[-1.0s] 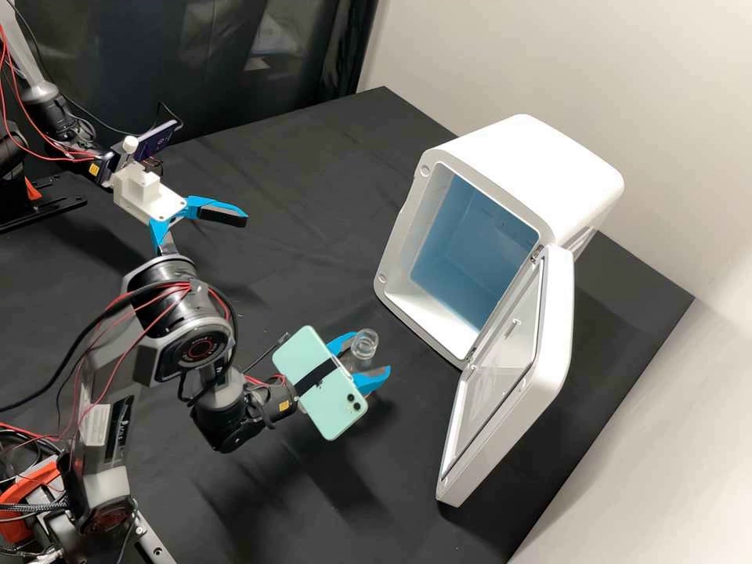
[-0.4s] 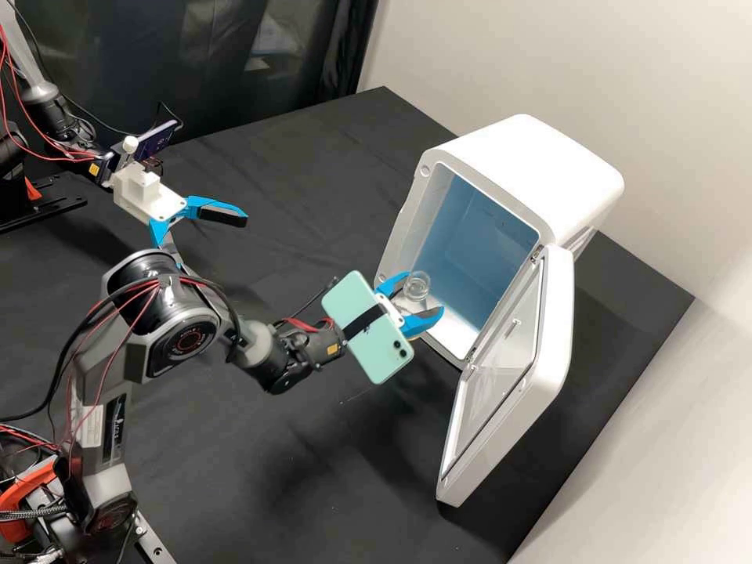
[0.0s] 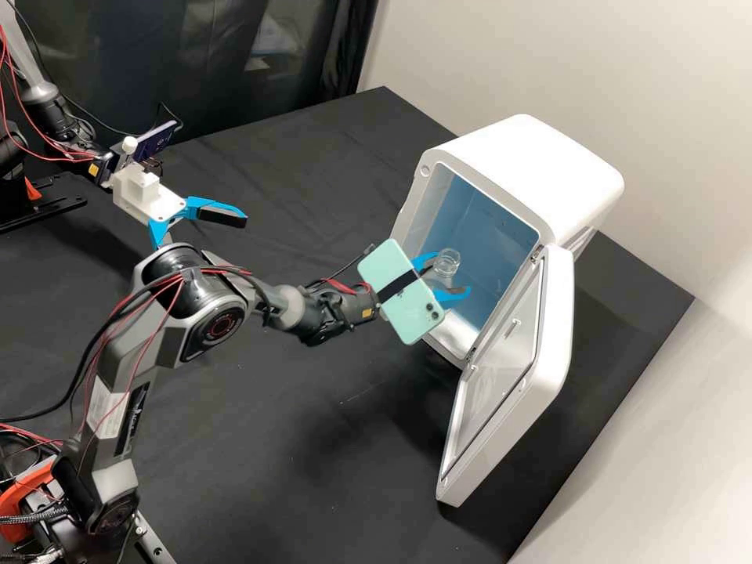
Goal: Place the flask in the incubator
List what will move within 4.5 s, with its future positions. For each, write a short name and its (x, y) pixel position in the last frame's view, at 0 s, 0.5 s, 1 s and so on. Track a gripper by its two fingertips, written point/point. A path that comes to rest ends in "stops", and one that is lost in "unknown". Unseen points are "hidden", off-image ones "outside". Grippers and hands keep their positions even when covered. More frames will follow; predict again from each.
clear glass flask: (435, 284) (457, 271) (465, 271) (462, 277) (459, 283) (457, 289) stops
right gripper: (439, 255)/(469, 291) (463, 248)/(490, 282) (471, 244)/(497, 277) (468, 250)/(494, 283) (465, 255)/(490, 288) (462, 259)/(488, 294) (456, 254)/(491, 302) (452, 250)/(495, 307) (449, 251)/(492, 310) (439, 250)/(483, 304)

